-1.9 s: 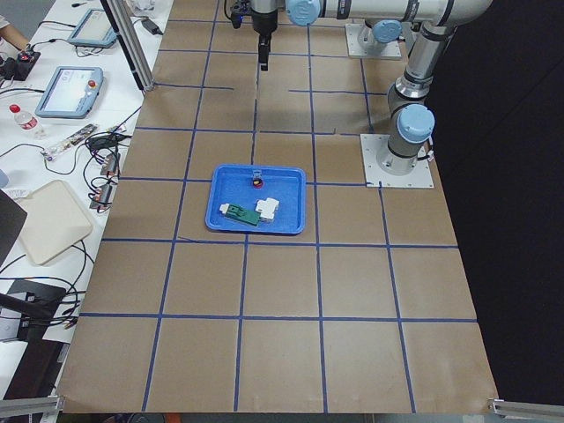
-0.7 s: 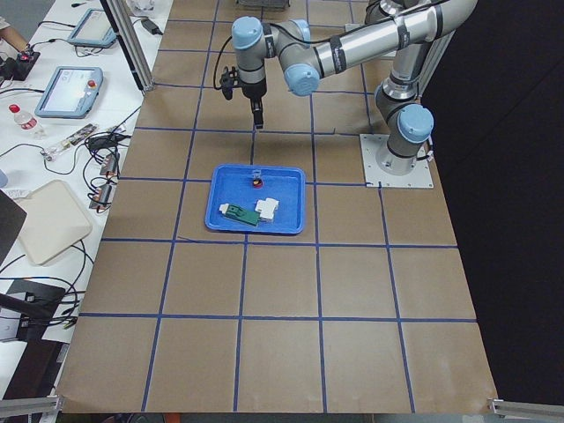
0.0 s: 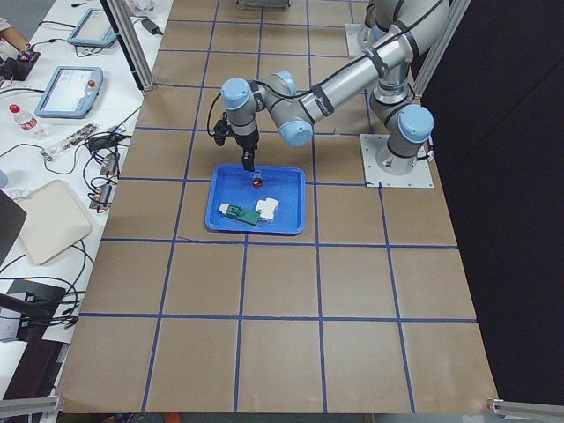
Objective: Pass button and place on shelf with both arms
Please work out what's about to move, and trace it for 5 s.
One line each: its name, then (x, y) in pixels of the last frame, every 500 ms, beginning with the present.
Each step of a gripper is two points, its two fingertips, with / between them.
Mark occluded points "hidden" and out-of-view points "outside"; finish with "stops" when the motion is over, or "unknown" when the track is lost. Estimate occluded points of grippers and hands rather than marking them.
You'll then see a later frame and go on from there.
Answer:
red push button: (257, 180) (257, 180) (255, 178) (253, 175) (253, 137) (253, 97) (253, 76) hidden hidden hidden hidden
robot's left gripper: (253, 170)/(255, 150) (258, 181)/(262, 162) (257, 181)/(260, 168) (255, 176)/(257, 167) (249, 138)/(251, 129) (250, 88)/(249, 78) (254, 56)/(253, 45) (261, 28)/(260, 17) (266, 12)/(265, 1) (264, 3)/outside outside

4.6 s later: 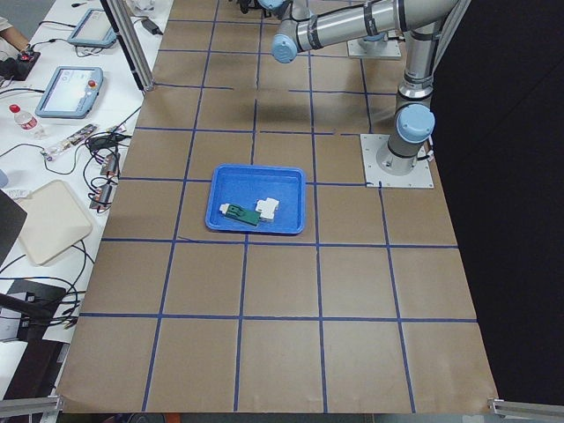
robot's left gripper: (264, 2)/outside outside outside outside outside outside outside (266, 1)/outside (260, 3)/outside (246, 7)/outside (246, 29)/(238, 4)

